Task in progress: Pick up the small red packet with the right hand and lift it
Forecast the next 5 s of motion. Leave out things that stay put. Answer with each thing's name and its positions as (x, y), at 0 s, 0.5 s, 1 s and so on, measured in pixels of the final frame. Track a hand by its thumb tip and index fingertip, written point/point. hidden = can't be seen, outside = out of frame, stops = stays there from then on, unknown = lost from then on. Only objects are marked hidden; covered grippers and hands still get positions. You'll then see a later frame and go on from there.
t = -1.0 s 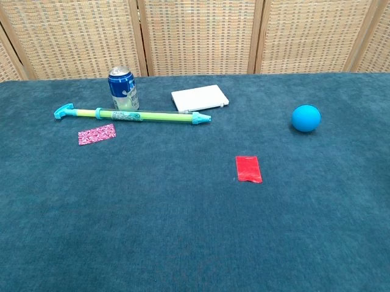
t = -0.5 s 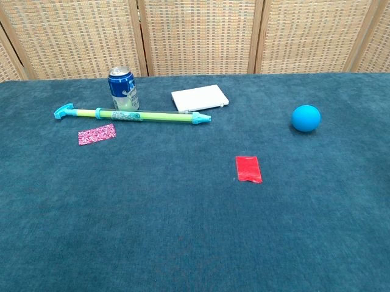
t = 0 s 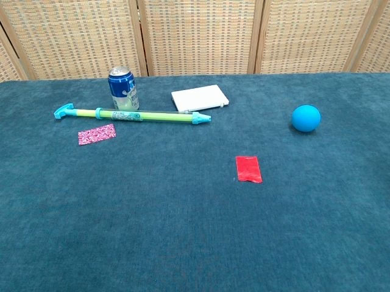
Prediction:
right robot hand: outside outside (364, 165)/(331, 88) (286, 178)/(257, 106) (248, 187)/(227, 121) (246, 184)/(229, 123) (246, 175)/(232, 123) (243, 145)/(227, 102) (242, 176)/(225, 119) (237, 189)/(224, 134) (241, 176)/(233, 142)

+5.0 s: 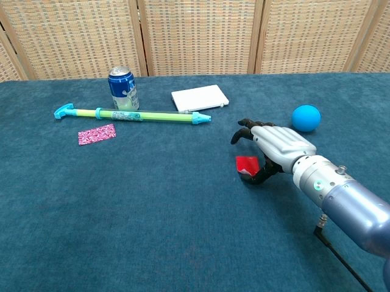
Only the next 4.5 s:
small red packet: (248, 167) (249, 165) (249, 167) (249, 168) (249, 166) (247, 165) (243, 157) (240, 144) (235, 111) (246, 98)
right robot hand: (241, 176)/(233, 142) (248, 173)/(247, 164) (246, 178)/(245, 172) (245, 181)/(247, 173) (246, 175)/(244, 172) (244, 173)/(243, 170) (237, 160)/(235, 157) (230, 140)/(227, 136) (231, 110)/(229, 105) (243, 92)/(242, 88)

